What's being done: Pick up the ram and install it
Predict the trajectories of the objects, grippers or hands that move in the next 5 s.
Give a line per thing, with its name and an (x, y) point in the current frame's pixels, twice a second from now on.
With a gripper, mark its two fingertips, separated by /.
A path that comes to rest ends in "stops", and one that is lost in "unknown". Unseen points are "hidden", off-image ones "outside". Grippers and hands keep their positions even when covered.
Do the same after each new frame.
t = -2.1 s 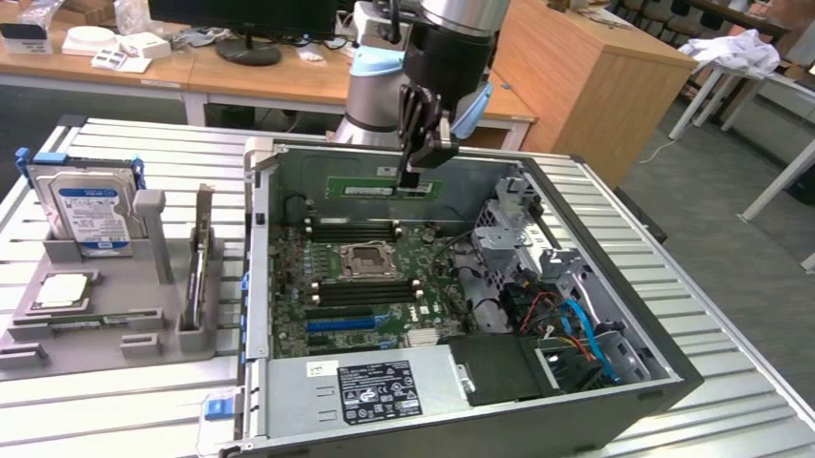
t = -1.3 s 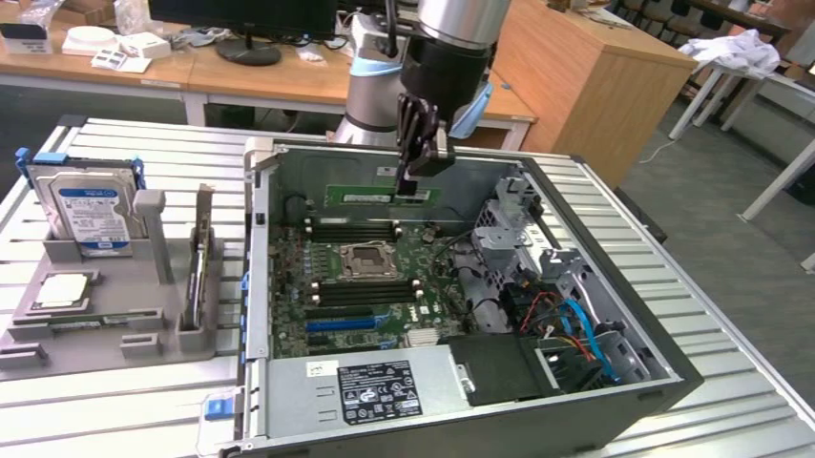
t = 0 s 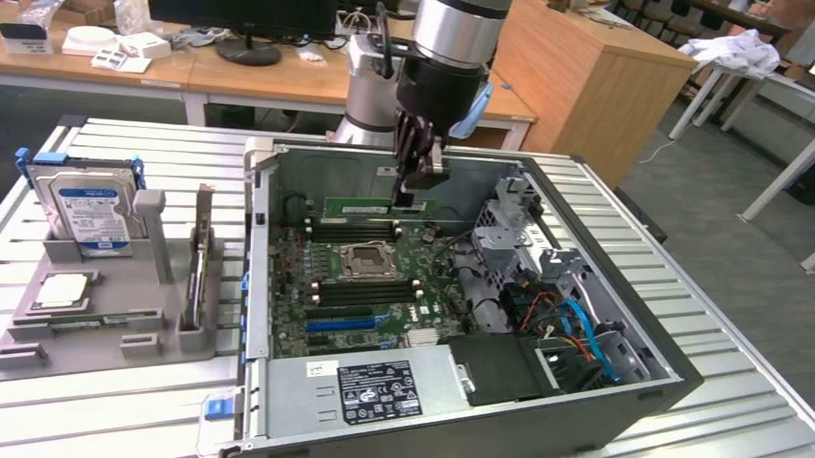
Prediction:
green RAM stick: (379, 207) (378, 212) (377, 214) (377, 215) (377, 215) (379, 215) (380, 216) (380, 220) (379, 223) stops
gripper: (400, 202)/(400, 203) (398, 207)/(399, 208) (397, 210)/(398, 211) (397, 210)/(398, 211) (397, 210)/(398, 211) (399, 210)/(400, 211) (401, 211)/(401, 211) (400, 214)/(400, 215) (399, 218)/(399, 219) stops

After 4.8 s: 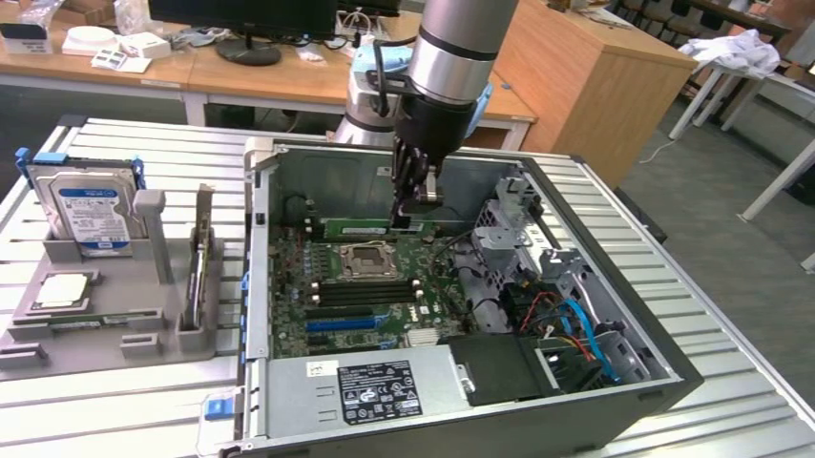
green RAM stick: (377, 229) (377, 229) (377, 230) (376, 232) (376, 234) (376, 237) (375, 238) (374, 241) stops
gripper: (397, 224)/(398, 225) (397, 224)/(398, 225) (397, 225)/(397, 226) (396, 227)/(397, 228) (396, 230)/(396, 231) (395, 232)/(395, 233) (395, 234)/(395, 235) (394, 236)/(394, 237) (393, 238)/(394, 239) stops

